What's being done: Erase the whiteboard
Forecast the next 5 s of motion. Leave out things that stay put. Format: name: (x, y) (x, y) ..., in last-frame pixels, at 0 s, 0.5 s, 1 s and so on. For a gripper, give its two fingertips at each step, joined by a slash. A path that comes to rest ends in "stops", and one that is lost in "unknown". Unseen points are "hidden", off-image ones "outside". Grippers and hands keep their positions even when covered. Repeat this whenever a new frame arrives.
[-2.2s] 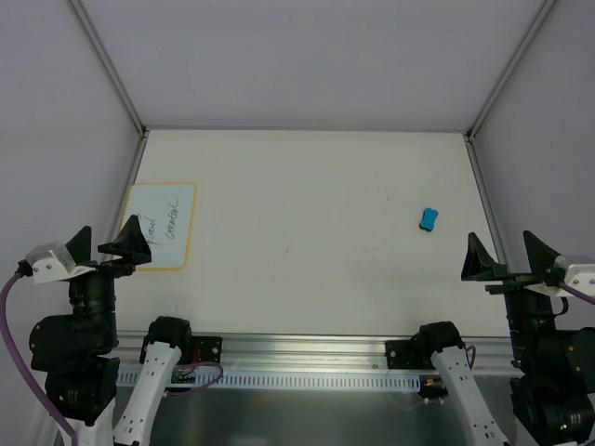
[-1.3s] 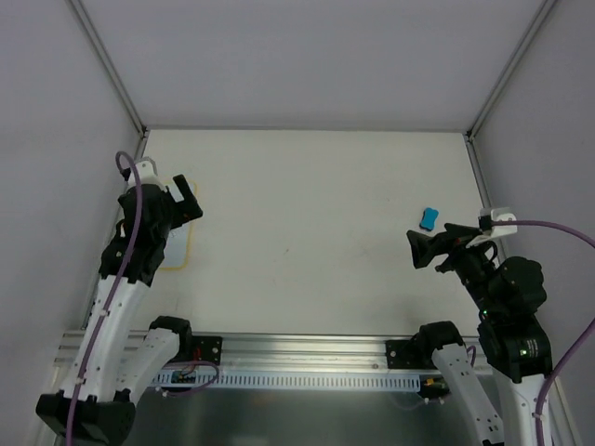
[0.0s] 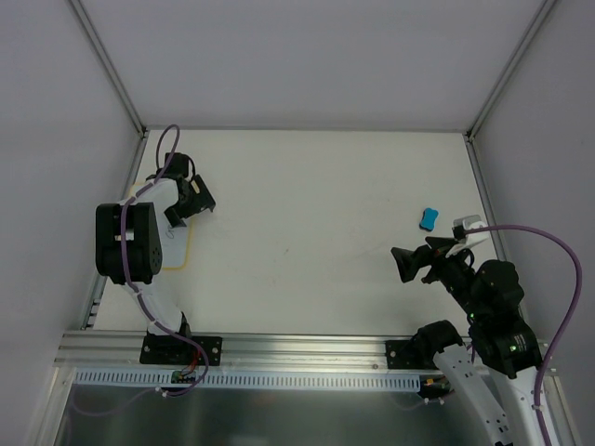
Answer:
yellow-framed whiteboard: (158, 226) (168, 226) (220, 240) (272, 258) stops
robot's left gripper: (187, 223)/(211, 209) (201, 220)/(219, 207) (261, 230)/(280, 223) (311, 258)/(331, 257) (293, 231)/(322, 229) (214, 223)/(244, 215) (197, 231)/(229, 226) stops
robot's right gripper: (393, 248)/(425, 237) (395, 247)/(427, 237) (395, 247)/(427, 237) (393, 247)/(424, 238) (388, 240)/(419, 238) (421, 209)/(450, 225) (426, 208)/(447, 219) (422, 208)/(440, 216) (420, 216)/(434, 222) stops

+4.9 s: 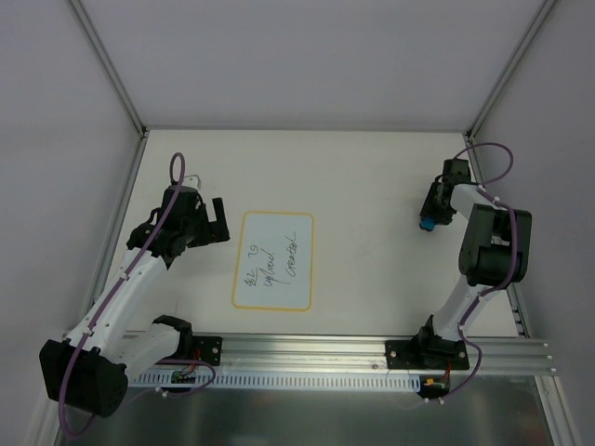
yellow-framed whiteboard: (274, 260) (274, 260) (274, 260) (274, 260) (313, 251) (322, 256) stops
blue eraser: (429, 219) (380, 224) (304, 236) (289, 244) (331, 235) (341, 240) (326, 247) (315, 251) stops
robot's left gripper: (195, 235)/(227, 230) (201, 242)/(233, 236) (207, 263)/(237, 251) (209, 269)/(237, 256) (216, 273)/(245, 262) (247, 274)/(267, 269) (266, 277)/(276, 274) (276, 277)/(285, 274) (279, 279)/(282, 278) (283, 284)/(283, 284) (289, 288)/(289, 288)
robot's right gripper: (423, 217)/(432, 220) (381, 207)/(389, 207) (291, 233)/(299, 228) (284, 246)/(291, 241) (327, 234)/(335, 234) (336, 239)/(345, 239) (320, 249)/(328, 247) (309, 252)/(317, 250) stops

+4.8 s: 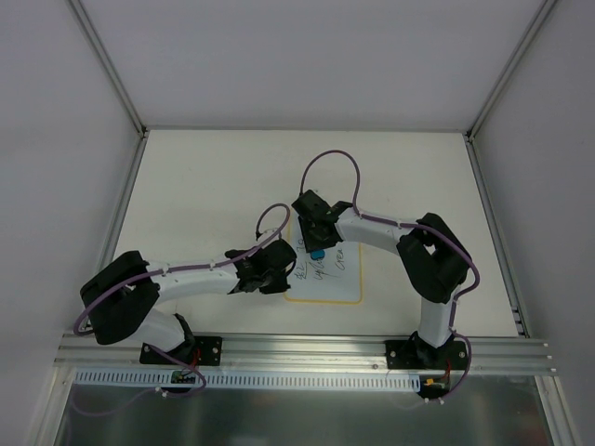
blue eraser: (315, 248) (314, 248) (300, 251) (303, 237) (314, 230) (306, 255) (299, 269) (329, 262) (308, 270) (297, 274) (320, 274)
robot's right gripper: (310, 249)/(318, 247) (309, 249)/(318, 247) (293, 255)/(301, 252) (297, 238)/(305, 236) (313, 230)/(321, 228) (301, 257)/(309, 255) (294, 272)/(302, 268) (326, 262)/(334, 261) (305, 270)/(313, 268) (291, 275)/(299, 273) (311, 274)/(320, 272)

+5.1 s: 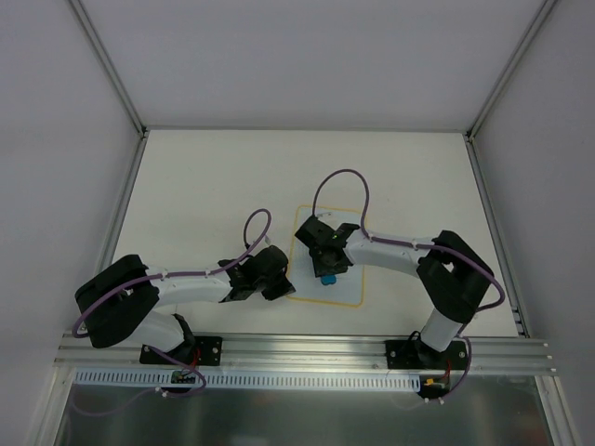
blue eraser: (325, 273) (342, 272) (311, 254) (343, 236) (325, 248) (333, 247) (368, 238) (359, 250) (343, 270) (371, 254) (344, 272)
robot's right gripper: (322, 273)/(330, 272) (336, 272)/(344, 271) (299, 254)/(307, 252) (338, 236)/(347, 236) (318, 251)/(326, 249) (332, 244)/(340, 244) (370, 234)/(378, 237) (346, 252)/(354, 253) (340, 267)/(349, 268) (363, 253)/(372, 255) (337, 273)/(346, 273)

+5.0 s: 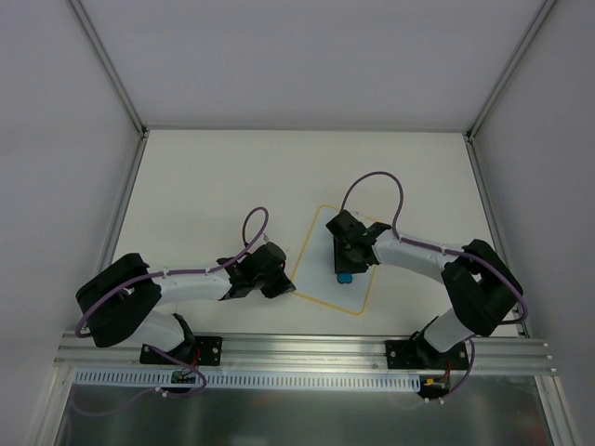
blue eraser: (344, 272) (366, 273) (354, 275) (344, 275) (404, 253) (439, 259) stops
robot's left gripper: (293, 288)/(293, 288) (293, 287)/(293, 287) (293, 287)/(293, 287) (293, 287)/(293, 287) (293, 287)/(293, 287) (293, 287)/(293, 287) (289, 287)/(293, 285) (274, 255)/(304, 250) (203, 194)/(241, 194) (123, 202)/(164, 197) (118, 211)/(159, 207)
robot's right gripper: (338, 272)/(346, 272) (361, 272)/(369, 273) (353, 274)/(362, 275) (332, 276)/(340, 276) (404, 246)/(412, 250) (432, 257)/(440, 263) (426, 243)/(451, 262) (461, 202)/(491, 224) (475, 194)/(516, 211) (476, 214)/(523, 222) (477, 221)/(526, 227)

